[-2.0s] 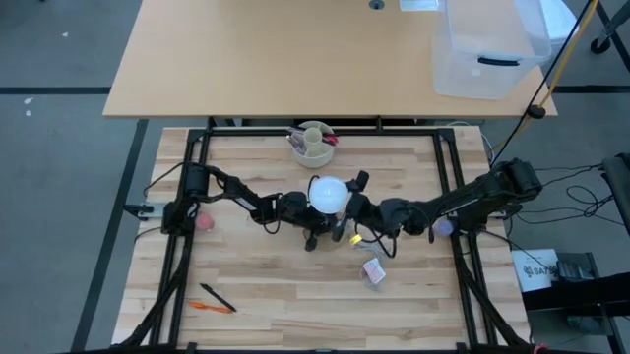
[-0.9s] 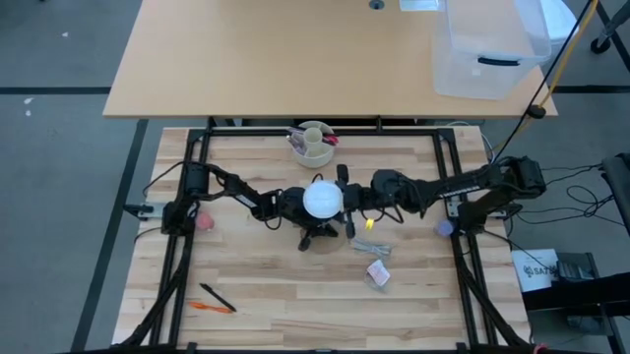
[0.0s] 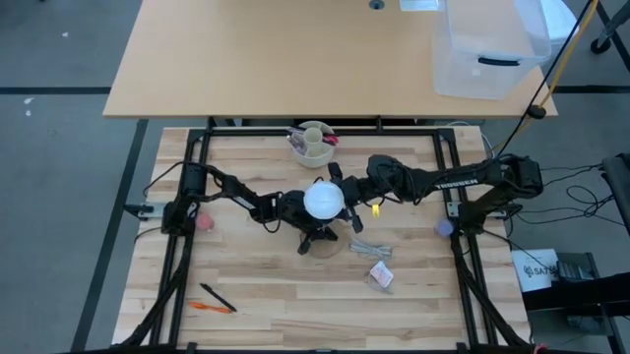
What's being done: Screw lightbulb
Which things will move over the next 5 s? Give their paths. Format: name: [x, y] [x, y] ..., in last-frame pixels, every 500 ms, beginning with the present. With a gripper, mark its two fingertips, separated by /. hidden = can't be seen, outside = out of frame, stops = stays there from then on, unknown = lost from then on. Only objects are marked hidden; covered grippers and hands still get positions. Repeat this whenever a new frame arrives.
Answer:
white light bulb: [324, 200] [327, 201] [327, 201] [328, 200] [327, 193] [325, 193] [322, 197] [323, 200] [348, 185] [362, 176] [356, 187]
bundled power cord with tag: [375, 264] [375, 264] [375, 264] [375, 262] [377, 252] stops
robot's left gripper: [334, 239]/[334, 240] [335, 239]/[334, 240] [335, 239]/[334, 240] [337, 233]/[336, 234] [338, 224]/[338, 225] [338, 226]/[338, 227] [336, 236]/[336, 237] [335, 241]/[334, 242] [335, 240]/[334, 241] [338, 237]/[337, 239] [336, 234]/[336, 237]
robot's right gripper: [316, 215]/[311, 202] [319, 220]/[314, 199] [338, 216]/[337, 195] [327, 223]/[333, 203] [316, 205]/[328, 186] [313, 198]/[321, 184] [313, 206]/[317, 193] [313, 209]/[313, 194] [333, 201]/[332, 185] [354, 187]/[356, 173] [355, 199]/[357, 187]

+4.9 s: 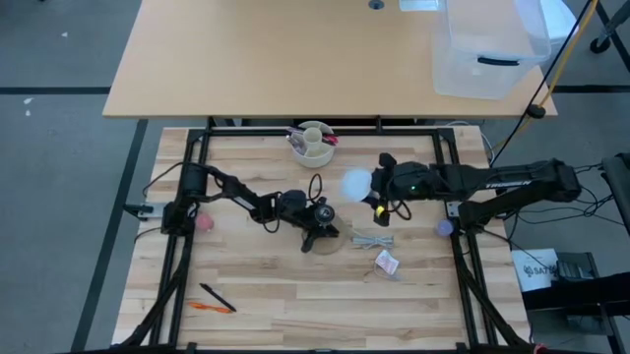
white light bulb: [357, 185] [351, 197] [350, 205] [348, 211] stops
lamp with round wooden base: [324, 229] [311, 228] [310, 231] stops
robot's left gripper: [338, 235]/[337, 238] [322, 226]/[321, 230] [320, 227]/[320, 231] [316, 232]/[313, 246] [298, 218]/[296, 233] [269, 209]/[269, 214] [259, 208]/[259, 208] stops
robot's right gripper: [354, 197]/[356, 184] [351, 208]/[354, 196] [350, 218]/[353, 207] [350, 219]/[352, 209] [351, 221]/[353, 210] [351, 220]/[353, 210] [351, 219]/[354, 209] [352, 222]/[355, 212] [352, 222]/[356, 211] [351, 229]/[354, 212] [353, 205]/[354, 191]

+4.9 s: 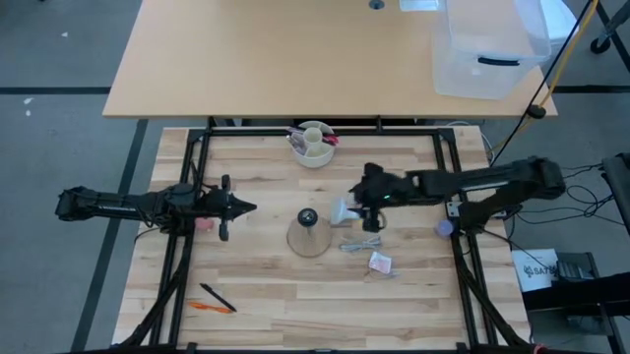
robot's right gripper: [347, 210]/[348, 194] [378, 189]/[379, 189] [394, 203]/[394, 203] [395, 211]/[395, 211] stops

